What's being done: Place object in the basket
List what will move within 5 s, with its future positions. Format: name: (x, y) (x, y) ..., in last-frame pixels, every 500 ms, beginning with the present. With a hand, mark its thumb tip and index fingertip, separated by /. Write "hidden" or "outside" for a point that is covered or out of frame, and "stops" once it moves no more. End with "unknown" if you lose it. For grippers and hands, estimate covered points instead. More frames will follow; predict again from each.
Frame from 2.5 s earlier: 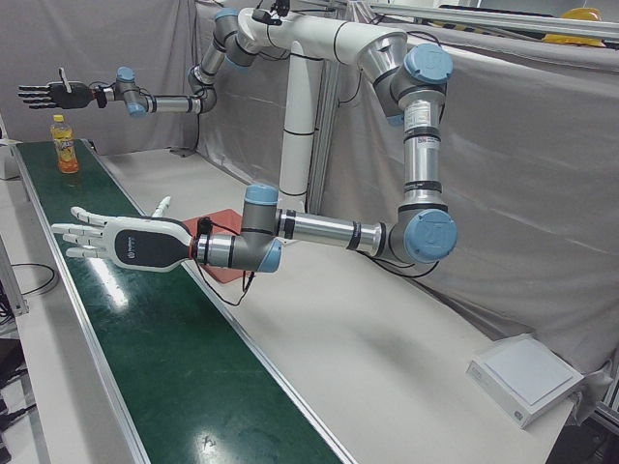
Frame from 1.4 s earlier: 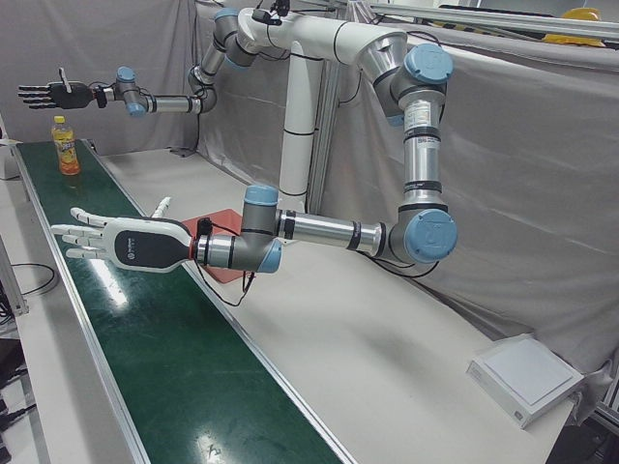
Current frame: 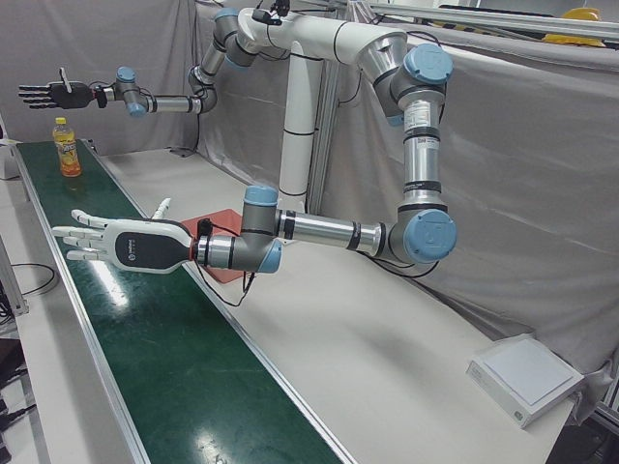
right robot hand: (169, 199)/(73, 213) (169, 201)/(73, 215) (168, 205)/(73, 221) (167, 211)/(73, 229) stops

